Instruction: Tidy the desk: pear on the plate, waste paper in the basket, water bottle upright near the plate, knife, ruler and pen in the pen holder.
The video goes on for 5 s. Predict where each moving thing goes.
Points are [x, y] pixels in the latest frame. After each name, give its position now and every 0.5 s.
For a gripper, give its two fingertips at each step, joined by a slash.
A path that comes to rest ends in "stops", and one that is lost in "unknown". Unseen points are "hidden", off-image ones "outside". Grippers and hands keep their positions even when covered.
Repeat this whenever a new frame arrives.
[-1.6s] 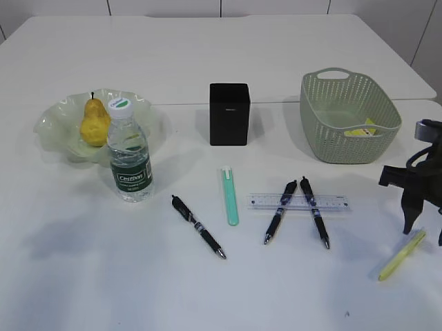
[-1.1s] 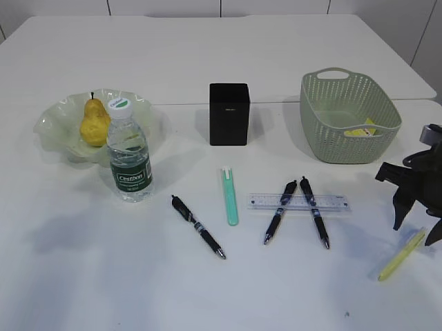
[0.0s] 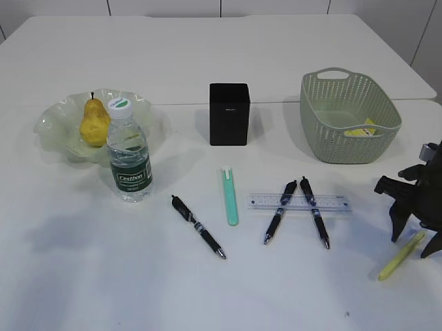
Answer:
yellow utility knife: [403, 254] [407, 256] [410, 249] [411, 220] [402, 189] [370, 162] [365, 155] [309, 112] [261, 73] [243, 64] [236, 67]
robot's right gripper: [399, 243]/[426, 258] [406, 245]/[416, 251] [413, 247]/[420, 251] [421, 207]/[429, 209] [393, 182]/[399, 183] [357, 144]/[362, 145] [353, 147]/[358, 146] [290, 92]/[295, 90] [249, 56]/[254, 55] [233, 44]/[237, 43] [230, 56]/[234, 55]

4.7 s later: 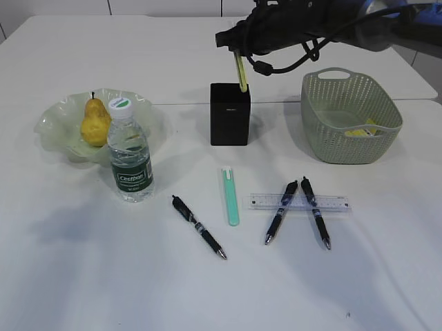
yellow utility knife: [238, 61] [234, 71] [224, 99] [222, 106] [222, 106] hidden hidden [222, 106] hidden hidden hidden
robot's right gripper: [232, 45]/[236, 45] [229, 60]/[233, 60] [225, 65]/[235, 64] [220, 66]/[232, 65] [232, 45]/[246, 44] [216, 86]/[233, 83] [217, 149]/[233, 146] [218, 173]/[237, 170] [219, 188]/[238, 185] [219, 192]/[238, 190] [219, 193]/[238, 190]

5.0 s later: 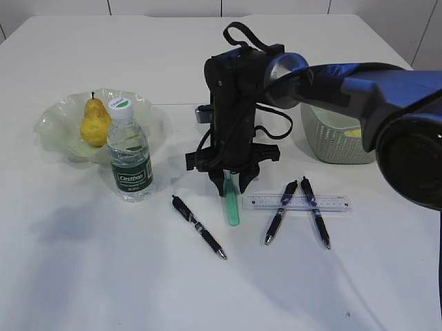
mint green utility knife: [230, 196] [232, 196] [233, 196] [232, 179] [235, 145] [287, 163] [314, 176] [293, 136] [268, 97] [255, 85] [241, 73]
robot's right gripper: [219, 193]/[238, 190] [221, 194]/[236, 192] [225, 194]/[232, 193] [224, 180]/[231, 179] [222, 135]/[230, 133] [274, 147]/[282, 145] [321, 195]/[330, 192] [283, 136]/[290, 134] [264, 65]/[271, 64] [244, 43]/[250, 42] [234, 61]/[240, 60]

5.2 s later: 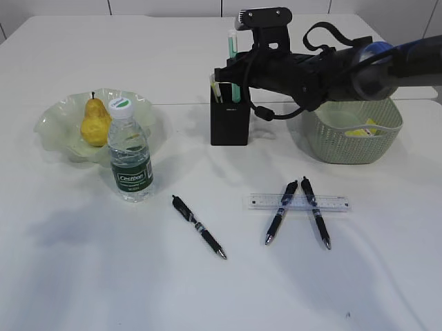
mint green utility knife: [234, 67] [230, 89] [227, 105] stops
robot's right gripper: [231, 66]/[237, 65] [227, 73]/[240, 71] [236, 64]/[252, 61] [269, 50]/[286, 45] [273, 106]/[286, 97] [275, 119]/[281, 104] [262, 165]/[264, 147] [259, 197]/[260, 178] [260, 213]/[260, 192] [259, 218]/[260, 198] [259, 214]/[259, 200]

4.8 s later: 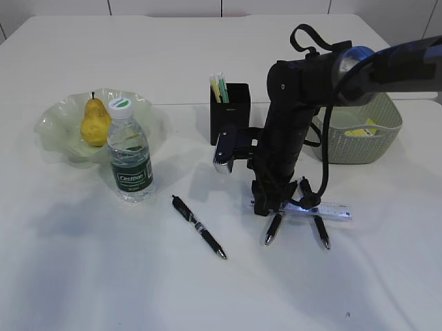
clear plastic ruler: [301, 208] [301, 197] [294, 154] [279, 109] [269, 65] [249, 61] [234, 51] [225, 51] [227, 86] [227, 99] [227, 99]
robot's right gripper: [259, 214]/[259, 200] [259, 212]/[259, 198] [252, 159]/[253, 144] [239, 100]/[243, 83] [231, 27]/[243, 16] [223, 28]/[238, 22] [215, 18]/[229, 13] [206, 18]/[220, 13] [203, 43]/[218, 38] [200, 32]/[221, 27] [194, 19]/[216, 16]

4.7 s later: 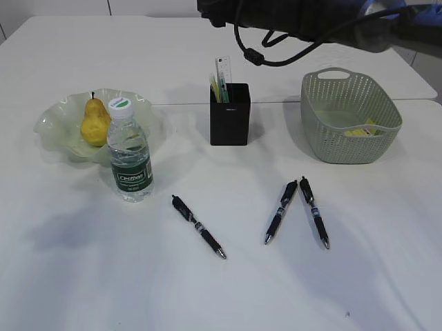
robot's right gripper: [199, 6]/[221, 3] [211, 32]/[233, 27] [265, 36]/[292, 29] [332, 110]/[363, 100] [336, 147]/[364, 141] [316, 177]/[341, 172] [305, 195]/[329, 190] [300, 201]/[322, 197] [298, 209]/[320, 205] [303, 209]/[312, 207] [310, 205]/[317, 204]

